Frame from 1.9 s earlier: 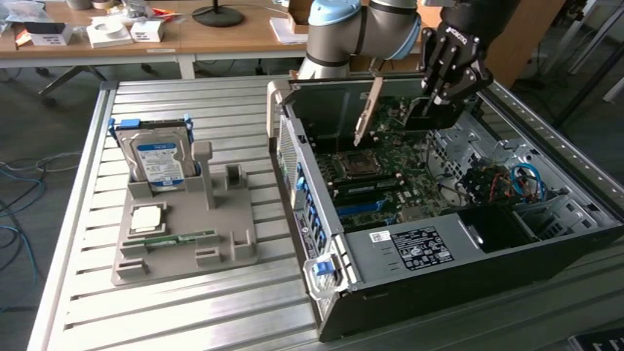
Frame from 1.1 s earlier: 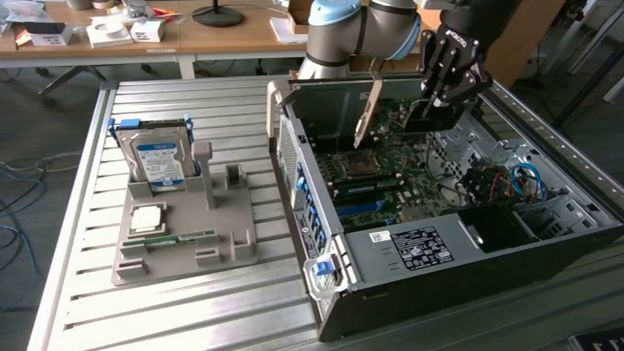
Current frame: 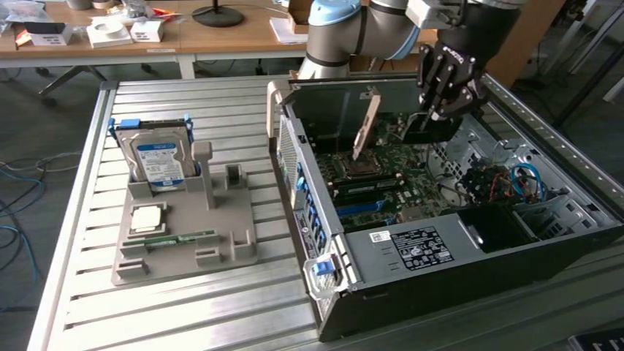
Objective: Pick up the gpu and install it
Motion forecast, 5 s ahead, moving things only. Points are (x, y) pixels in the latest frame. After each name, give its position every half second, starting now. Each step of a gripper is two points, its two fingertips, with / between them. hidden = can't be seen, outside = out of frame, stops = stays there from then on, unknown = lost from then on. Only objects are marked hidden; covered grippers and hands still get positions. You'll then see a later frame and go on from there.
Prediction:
graphics card with metal bracket: (406, 129) (403, 133) (401, 136) (400, 137) (400, 139) (398, 142) (394, 145) (392, 148) (390, 151) (389, 155) (388, 158)
gripper: (423, 120)/(428, 127) (420, 126)/(425, 133) (418, 129)/(423, 136) (418, 129)/(423, 137) (417, 131)/(422, 138) (415, 133)/(420, 140) (410, 138)/(415, 145) (407, 141)/(412, 148) (407, 142)/(412, 150) (406, 147)/(411, 155) (406, 149)/(411, 156)

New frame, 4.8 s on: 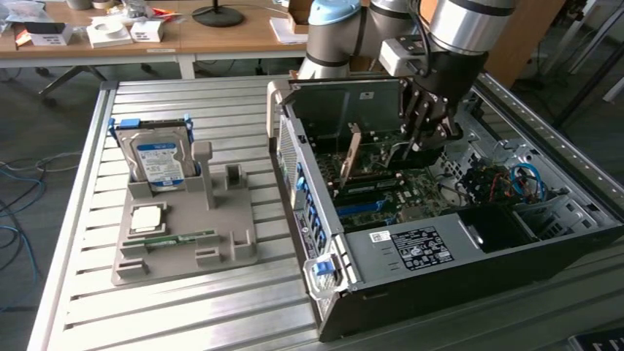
graphics card with metal bracket: (388, 157) (387, 159) (387, 162) (385, 165) (383, 168) (383, 169) (383, 170) (383, 171) stops
gripper: (406, 149)/(411, 156) (405, 150)/(410, 157) (403, 154)/(407, 162) (402, 156)/(406, 163) (400, 160)/(404, 167) (399, 160)/(404, 168) (399, 162)/(403, 169) (398, 163)/(403, 170) (398, 164)/(402, 171) stops

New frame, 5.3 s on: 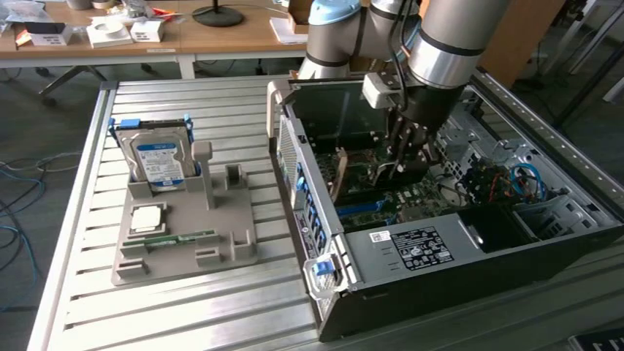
graphics card with metal bracket: (378, 175) (376, 178) (374, 180) (372, 182) (371, 183) (369, 184) (368, 185) (366, 187) stops
gripper: (393, 169)/(397, 176) (391, 173)/(395, 180) (389, 175)/(393, 182) (386, 177)/(389, 184) (384, 179)/(388, 186) (381, 180)/(385, 187) (380, 181)/(384, 188) (378, 183)/(382, 190) stops

